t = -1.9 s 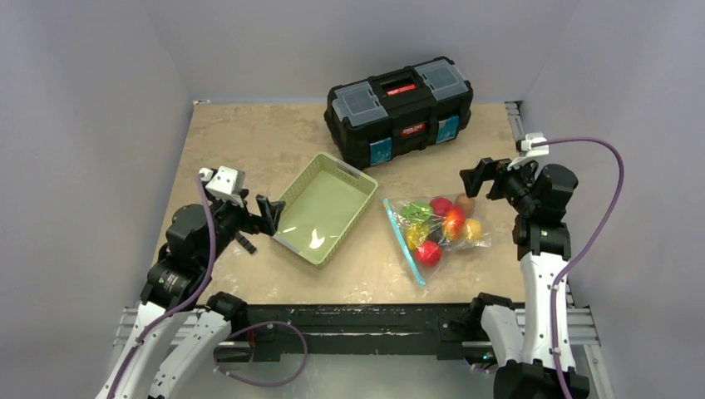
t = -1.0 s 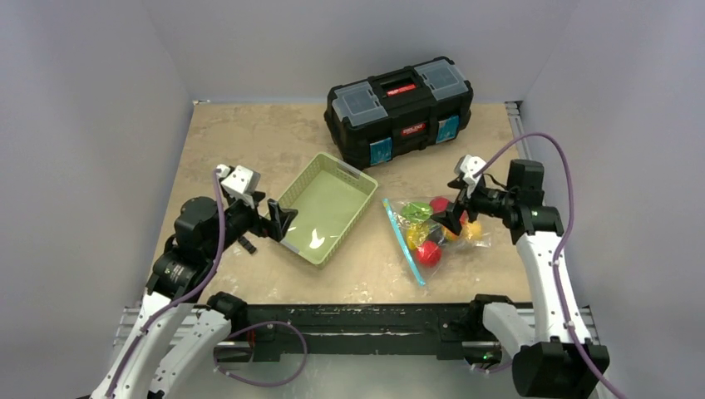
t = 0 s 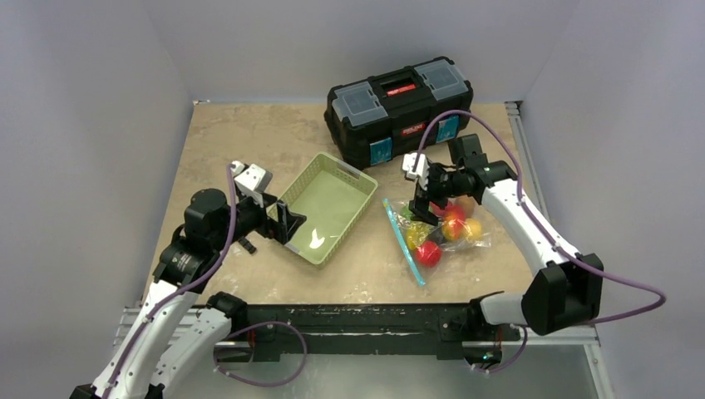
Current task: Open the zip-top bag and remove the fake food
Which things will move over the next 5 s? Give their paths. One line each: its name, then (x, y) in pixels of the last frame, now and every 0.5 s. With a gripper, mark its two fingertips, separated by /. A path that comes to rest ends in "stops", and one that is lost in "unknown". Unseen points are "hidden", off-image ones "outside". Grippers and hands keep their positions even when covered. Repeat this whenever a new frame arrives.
clear zip-top bag of fake food: (436, 233) (436, 233) (436, 233) (436, 233) (436, 237) (431, 242) stops
robot's left gripper: (279, 199)/(305, 217) (280, 199)/(306, 217) (281, 199)/(307, 218) (283, 200)/(308, 219) (289, 203)/(311, 226) (296, 204)/(314, 232) (296, 204)/(314, 232) (305, 212)/(321, 229) (334, 246)/(349, 255) (339, 244)/(360, 260) (347, 238)/(363, 268)
robot's right gripper: (411, 218)/(416, 187) (392, 219)/(399, 192) (386, 213)/(396, 189) (392, 208)/(399, 195) (393, 211)/(393, 211) (391, 221)/(391, 221) (403, 249)/(404, 217) (417, 271)/(412, 238) (430, 275)/(419, 243) (429, 276)/(419, 245) (416, 279)/(409, 248)

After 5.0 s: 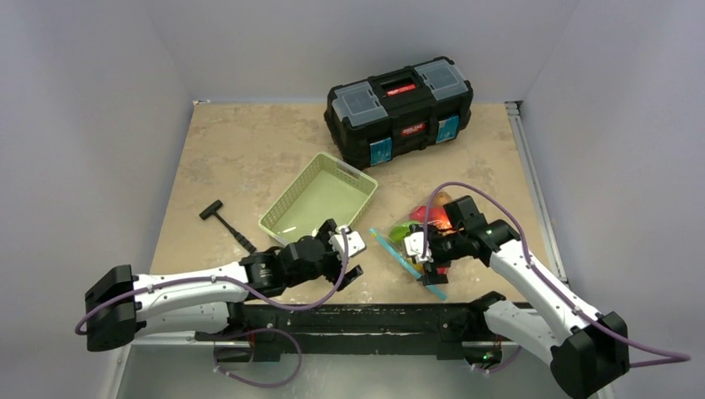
clear zip-top bag of fake food: (427, 245) (427, 245) (427, 245) (427, 247) (424, 249) (421, 252) (418, 253) (412, 250) (384, 228) (388, 232) (389, 235)
robot's left gripper: (346, 239)/(361, 268) (331, 237)/(351, 264) (330, 246)/(349, 272) (335, 247)/(356, 270) (354, 256)/(372, 262) (370, 252)/(386, 250) (385, 248)/(385, 248) (395, 238)/(395, 238) (396, 188)/(396, 188) (385, 212)/(385, 212) (388, 216)/(388, 216)
robot's right gripper: (416, 279)/(408, 247) (411, 279)/(404, 249) (406, 255)/(405, 223) (409, 245)/(412, 218) (409, 226)/(409, 226) (404, 229)/(404, 229) (403, 234)/(403, 234) (410, 248)/(409, 220) (413, 227)/(413, 189) (418, 217)/(419, 179) (401, 240)/(391, 209)

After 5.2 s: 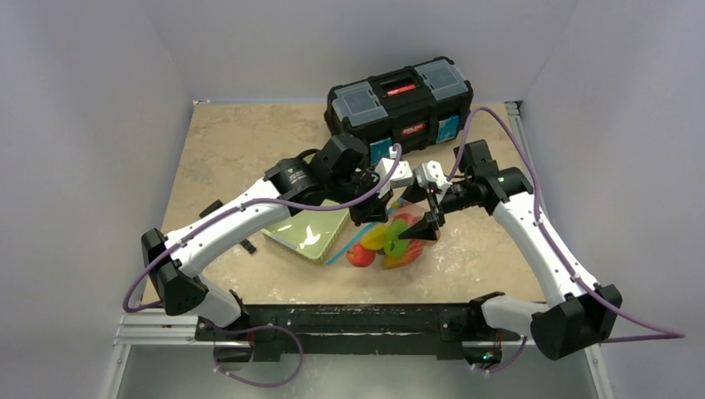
clear zip-top bag of fake food: (390, 236) (392, 243) (392, 248) (392, 247) (392, 247) (392, 249) (393, 251) (394, 253) stops
robot's left gripper: (389, 220)/(389, 220) (387, 221)/(390, 232) (381, 205)/(392, 232) (396, 211)/(400, 219) (393, 217)/(398, 225) (396, 223)/(396, 223) (392, 230)/(392, 230) (383, 241)/(383, 241) (385, 245)/(385, 245) (380, 241)/(381, 243) (367, 235)/(375, 260)
robot's right gripper: (398, 235)/(392, 211) (393, 223)/(393, 223) (391, 231)/(391, 231) (391, 230)/(391, 230) (391, 230)/(391, 230) (392, 240)/(389, 224) (392, 236)/(392, 236) (394, 233)/(394, 233) (390, 257)/(382, 235) (380, 246)/(380, 246) (380, 246)/(380, 246)

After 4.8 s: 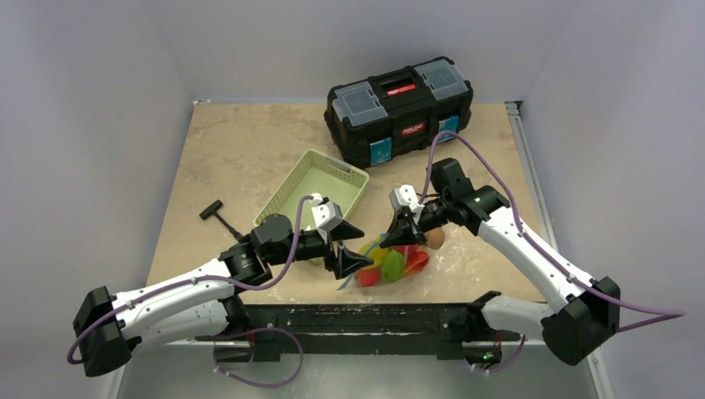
robot's left gripper: (365, 235)/(373, 260) (375, 233)/(382, 252) (378, 231)/(382, 240) (382, 237)/(382, 237) (378, 238)/(378, 238) (381, 244)/(381, 244) (380, 245)/(380, 245) (376, 245)/(376, 245) (367, 245)/(367, 245) (373, 243)/(373, 244) (374, 244)/(374, 244)
robot's right gripper: (380, 246)/(380, 246) (380, 246)/(380, 246) (380, 245)/(380, 245) (381, 244)/(381, 244) (384, 239)/(384, 239) (387, 243)/(381, 228) (380, 243)/(380, 243) (381, 241)/(381, 241) (393, 235)/(391, 226) (381, 250)/(375, 233) (374, 243)/(374, 243)

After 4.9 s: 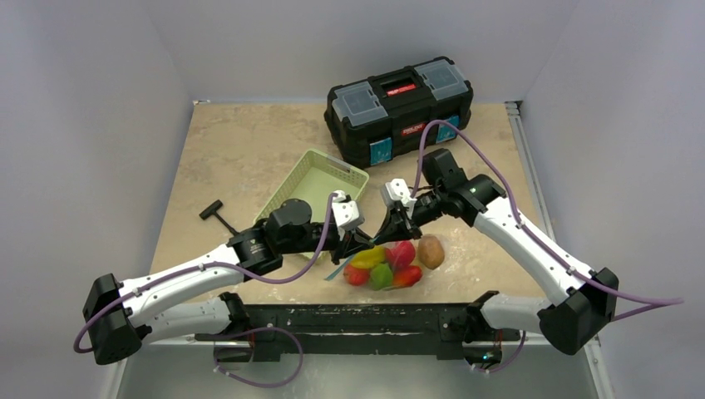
clear zip-top bag of fake food: (389, 262) (380, 263) (375, 261) (375, 262) (373, 262) (372, 264) (377, 264) (380, 259) (387, 248) (393, 241) (396, 233)
robot's left gripper: (374, 244)/(374, 244) (369, 241)/(369, 241) (364, 242)/(364, 242) (360, 244)/(360, 245) (355, 248)/(355, 248) (357, 248)/(357, 248) (368, 248)/(368, 249) (366, 244)/(366, 244) (357, 241)/(357, 242) (349, 241)/(349, 242) (341, 239)/(343, 244)
robot's right gripper: (374, 243)/(374, 243) (383, 234)/(383, 234) (401, 222)/(401, 222) (418, 205)/(418, 205) (422, 201)/(422, 201) (414, 222)/(413, 199) (383, 253)/(373, 226) (381, 231)/(381, 231) (397, 215)/(397, 215) (407, 206)/(407, 206) (413, 199)/(413, 199)

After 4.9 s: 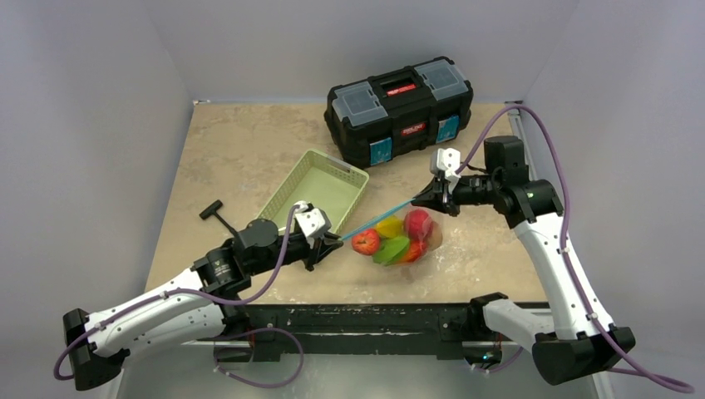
clear zip-top bag of fake food: (395, 235) (402, 217) (403, 228) (404, 239) (404, 243) (405, 244) (405, 244) (406, 242) (407, 240) (408, 241) (408, 234)
robot's left gripper: (342, 240)/(342, 242) (335, 228)/(352, 256) (332, 225)/(351, 251) (342, 227)/(361, 251) (366, 218)/(378, 233) (381, 231)/(384, 236) (388, 234)/(388, 234) (390, 221)/(390, 221) (394, 214)/(394, 214) (404, 218)/(404, 218) (400, 215)/(403, 217)
robot's right gripper: (413, 200)/(413, 200) (415, 191)/(415, 191) (416, 204)/(416, 204) (414, 219)/(414, 219) (414, 222)/(414, 222) (414, 224)/(414, 223) (414, 226)/(417, 195) (419, 211)/(432, 177) (423, 214)/(441, 188) (408, 225)/(413, 192) (405, 207)/(405, 207)

